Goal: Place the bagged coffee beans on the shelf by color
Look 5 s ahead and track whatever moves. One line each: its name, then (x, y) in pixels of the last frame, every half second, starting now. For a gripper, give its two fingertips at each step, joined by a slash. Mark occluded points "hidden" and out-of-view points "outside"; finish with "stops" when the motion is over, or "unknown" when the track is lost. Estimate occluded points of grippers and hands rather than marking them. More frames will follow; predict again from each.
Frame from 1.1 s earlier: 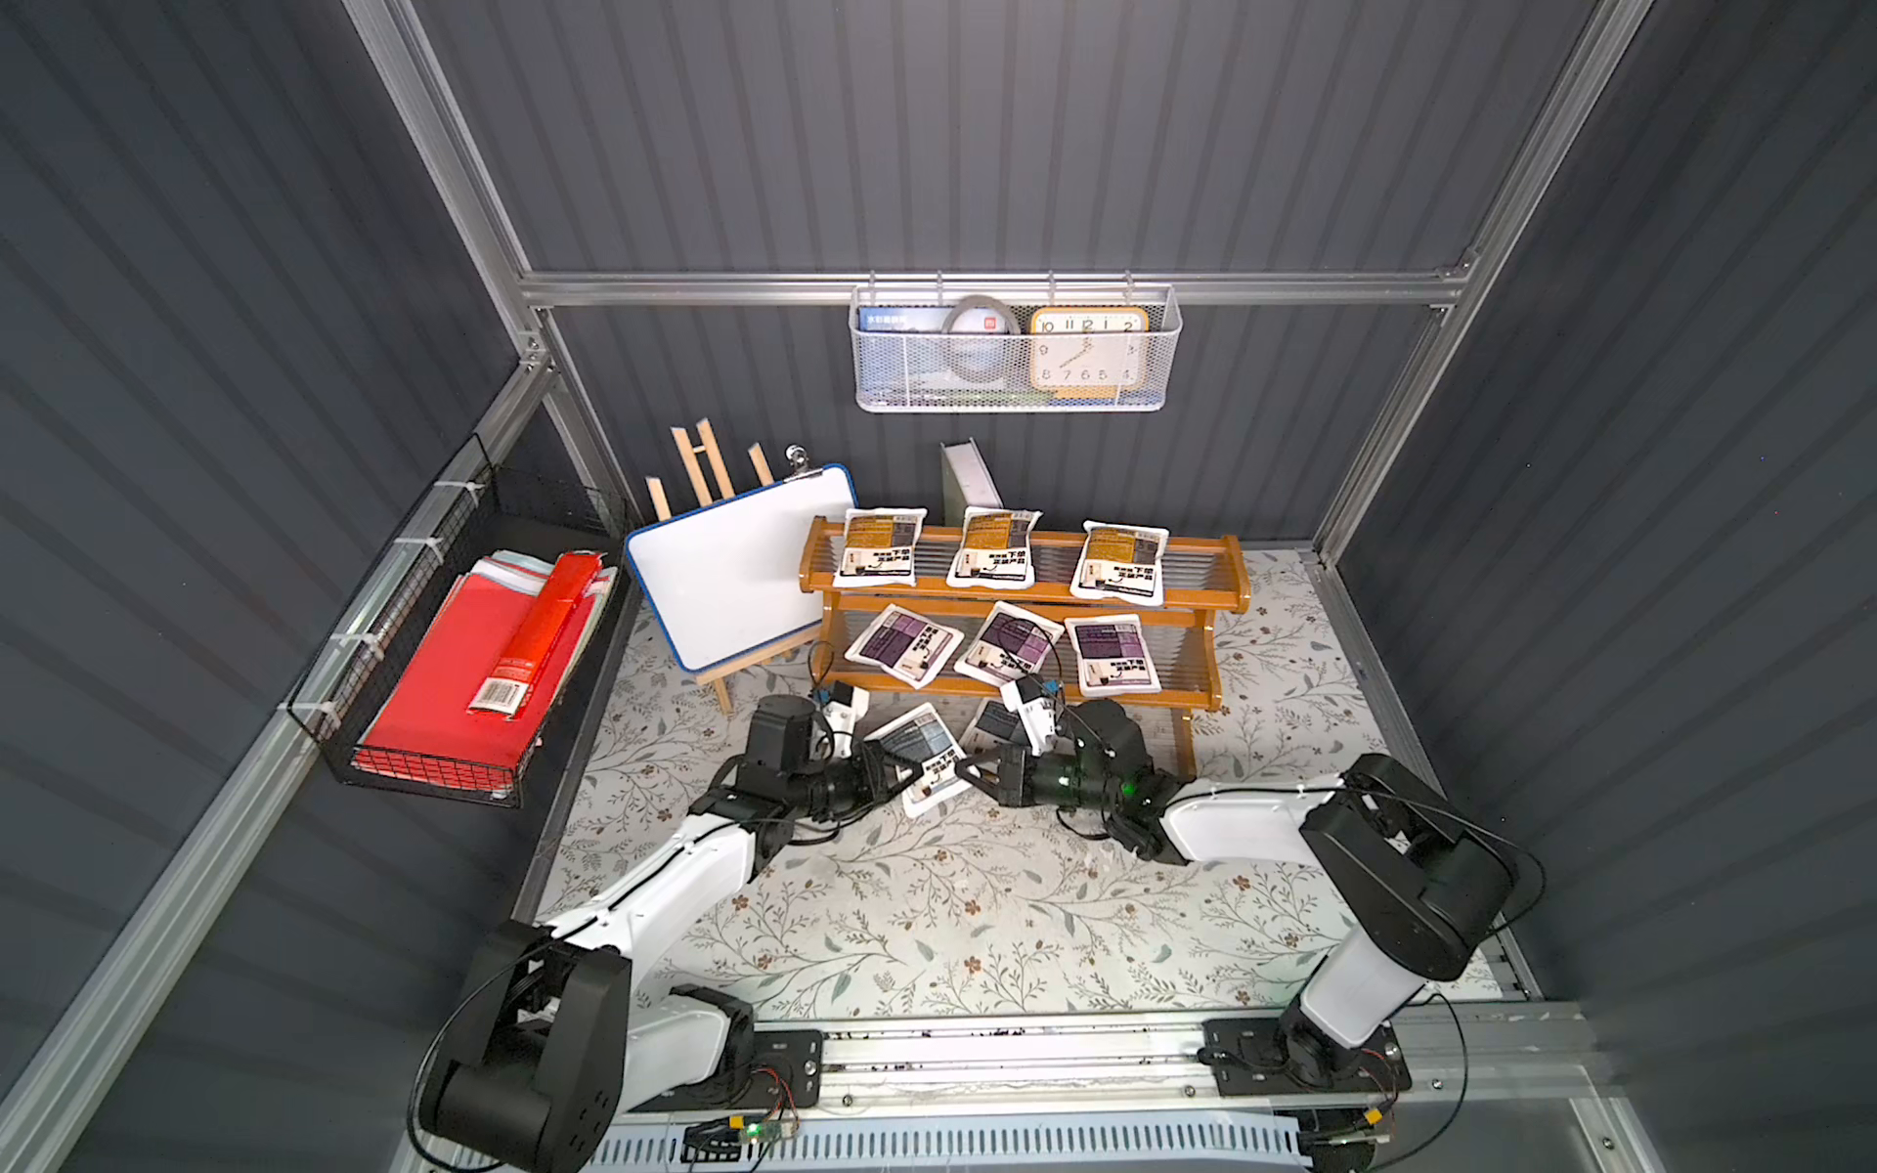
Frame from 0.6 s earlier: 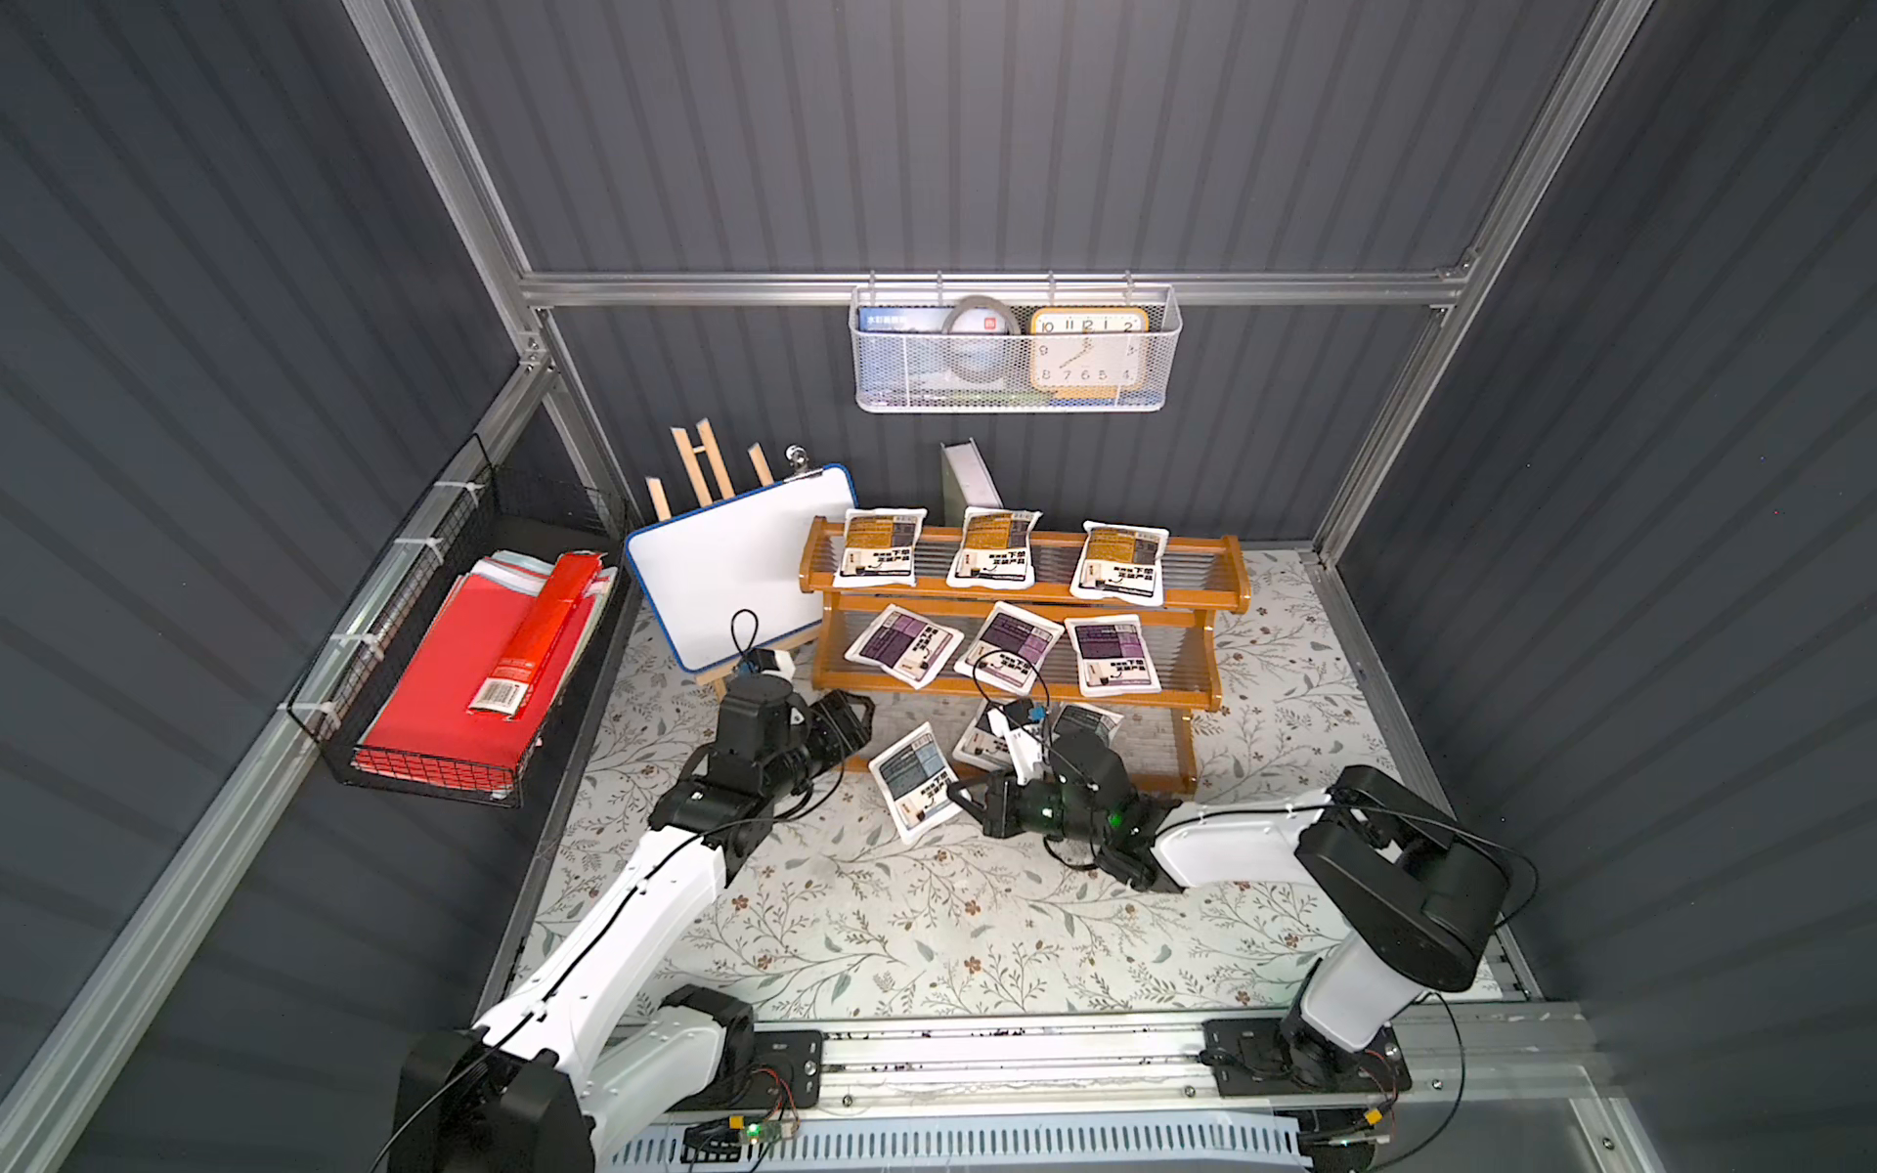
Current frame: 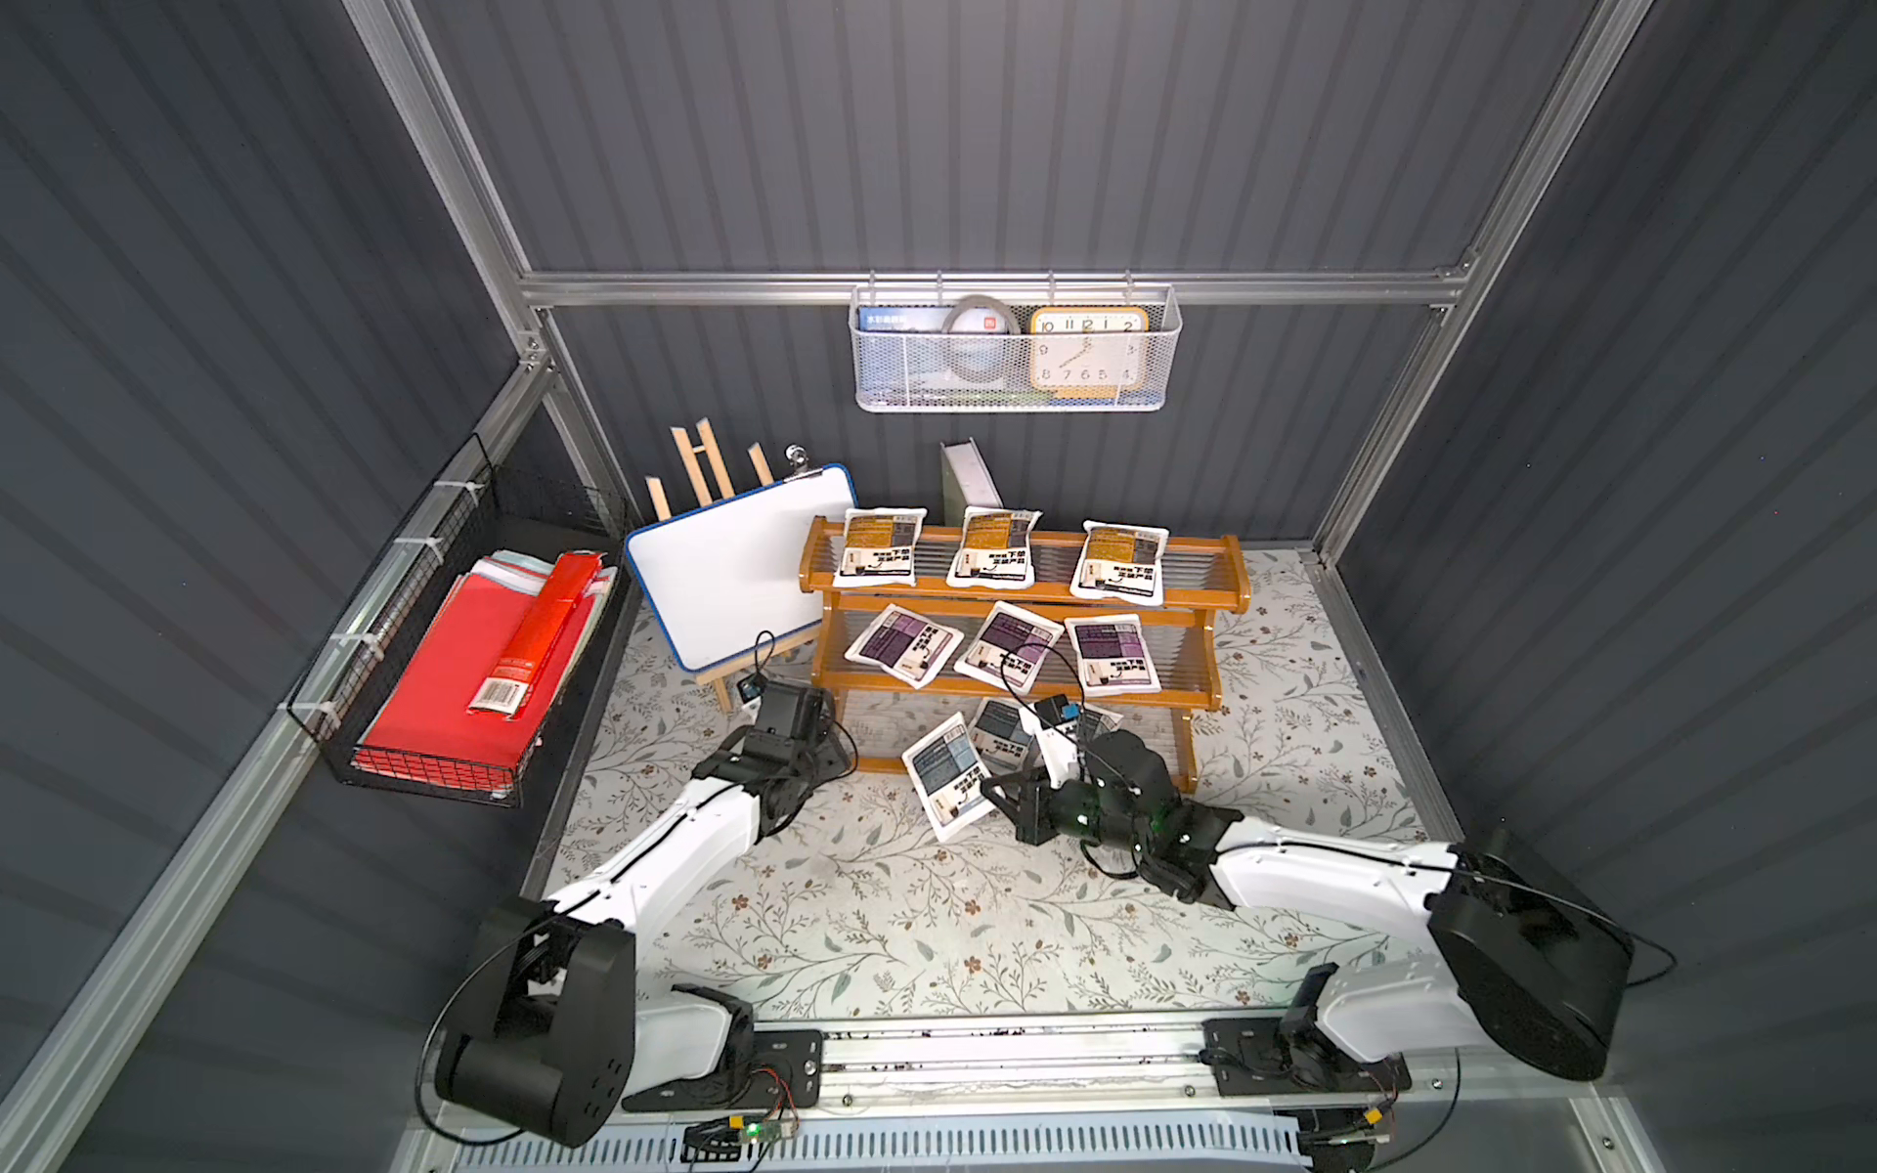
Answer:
blue-grey coffee bag: (947, 774) (968, 789) (971, 789) (977, 764) (980, 754) stops
wooden shelf: (1021, 642) (1021, 642) (1035, 642) (1075, 638) (1091, 636) stops
yellow coffee bag: (880, 545) (880, 545) (892, 545) (933, 552) (950, 554) stops
yellow coffee bag: (994, 545) (994, 545) (1006, 545) (1050, 543) (1067, 543) stops
yellow coffee bag: (1120, 563) (1120, 563) (1132, 560) (1174, 552) (1191, 548) stops
purple coffee bag: (903, 645) (903, 645) (915, 645) (957, 649) (974, 651) stops
purple coffee bag: (1009, 645) (1009, 645) (1021, 645) (1060, 643) (1076, 642) stops
purple coffee bag: (1112, 654) (1112, 654) (1123, 651) (1163, 643) (1179, 639) stops
blue-grey coffee bag: (997, 733) (997, 733) (1012, 733) (1050, 733) (1065, 733) stops
blue-grey coffee bag: (1076, 739) (1076, 739) (1091, 739) (1127, 733) stops
robot's left gripper: (790, 767)/(831, 744) (816, 758)/(851, 739) (842, 779)/(874, 764) (897, 786)/(929, 779) (855, 753)/(887, 737) (842, 755)/(875, 736) (838, 756)/(874, 734) (837, 760)/(874, 737) (807, 758)/(849, 730) (720, 759)/(779, 710) (682, 725)/(750, 690)
robot's right gripper: (983, 787)/(985, 786) (998, 797)/(1001, 796) (1000, 800)/(1003, 800) (1006, 789)/(1008, 789) (1010, 770)/(1012, 770) (1012, 764)/(1013, 765) (994, 744)/(1003, 759) (997, 732)/(1019, 770) (1040, 762)/(1094, 784) (1245, 752)/(1310, 806) (1299, 724)/(1361, 777)

